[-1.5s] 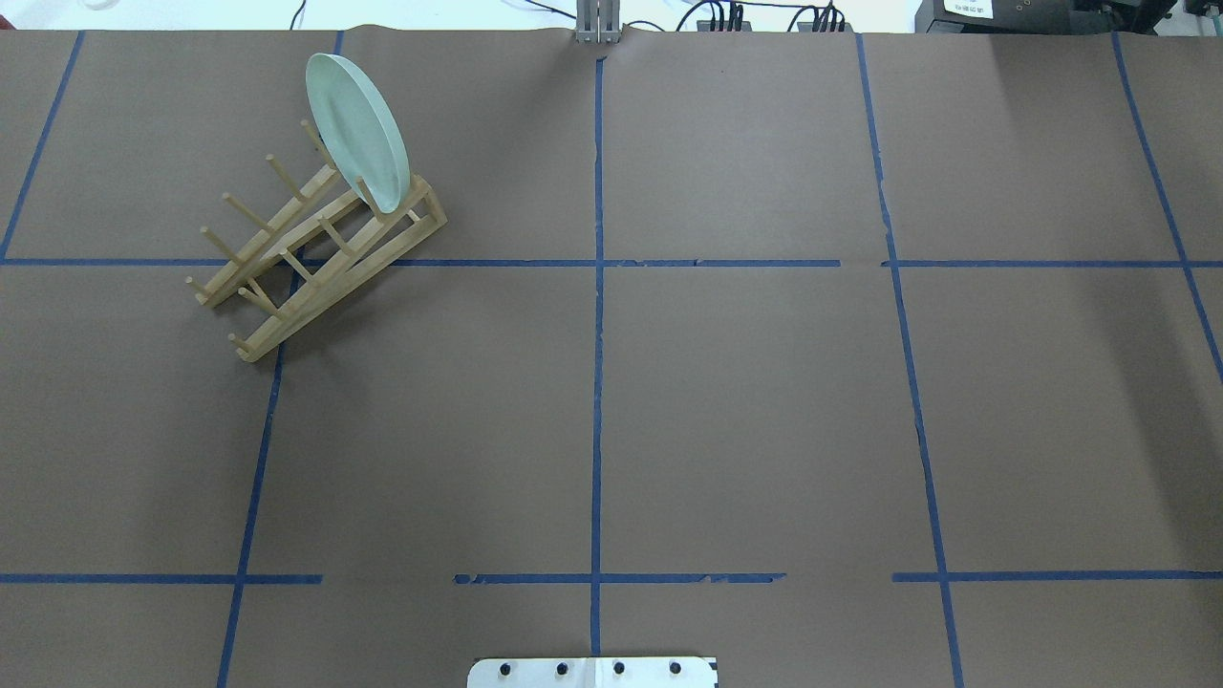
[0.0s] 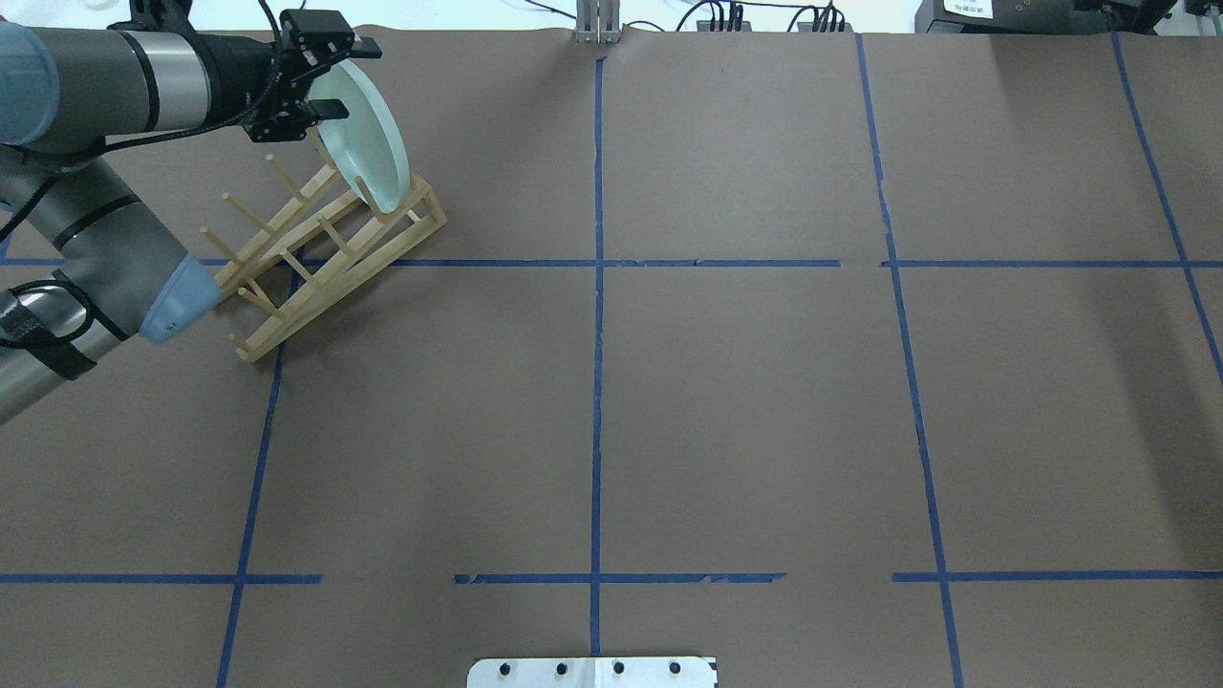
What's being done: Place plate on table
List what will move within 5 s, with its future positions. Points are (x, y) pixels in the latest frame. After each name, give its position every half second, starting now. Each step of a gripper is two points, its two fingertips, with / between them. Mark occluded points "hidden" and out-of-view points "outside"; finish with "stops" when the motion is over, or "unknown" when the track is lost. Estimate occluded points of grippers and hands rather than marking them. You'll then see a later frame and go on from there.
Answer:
pale green plate: (357, 132) (357, 131) (350, 122) (330, 94) (297, 39) (319, 96) (363, 199) (413, 361) (401, 418) (396, 428) (394, 430)
robot's left gripper: (346, 108)/(378, 51) (364, 97)/(381, 68) (365, 76)/(366, 74) (331, 42)/(331, 40) outside outside (401, 117)/(402, 116) (487, 321)/(489, 320) (483, 412)/(485, 412) (459, 429)/(477, 432) (419, 351)/(500, 364)

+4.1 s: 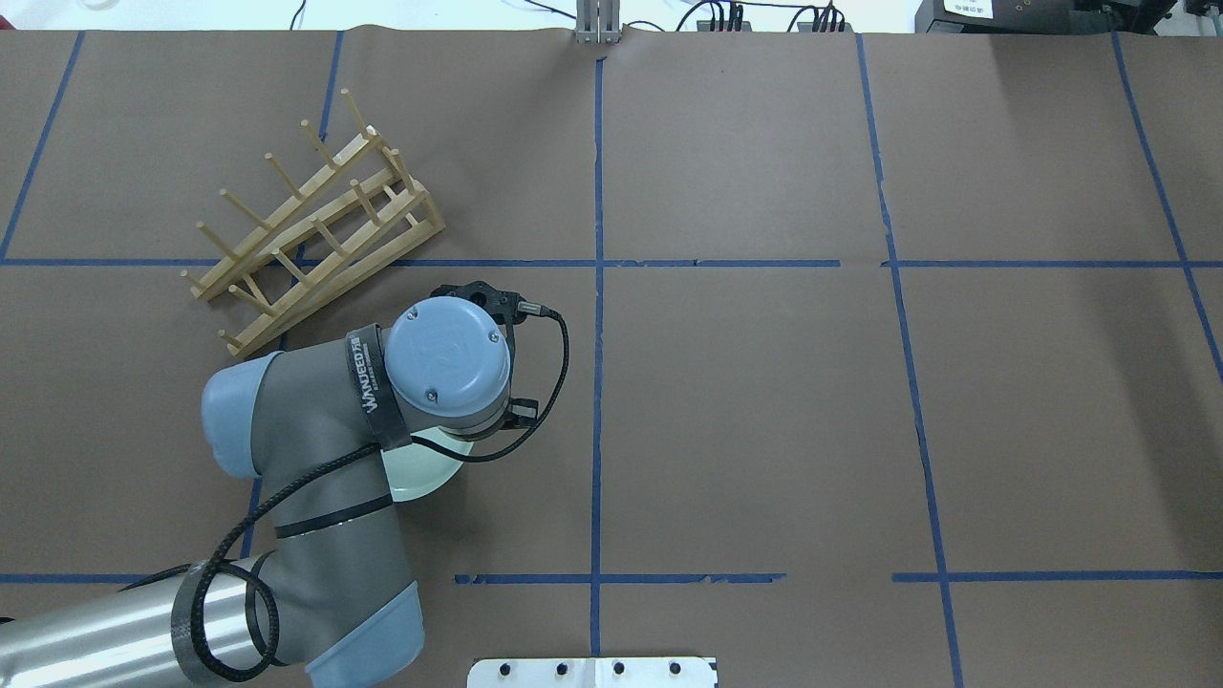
robot's left gripper: (480, 420)/(482, 420) (455, 427)/(481, 432) (403, 317)/(487, 329) (205, 98)/(294, 130) outside/(72, 85) outside outside outside stops

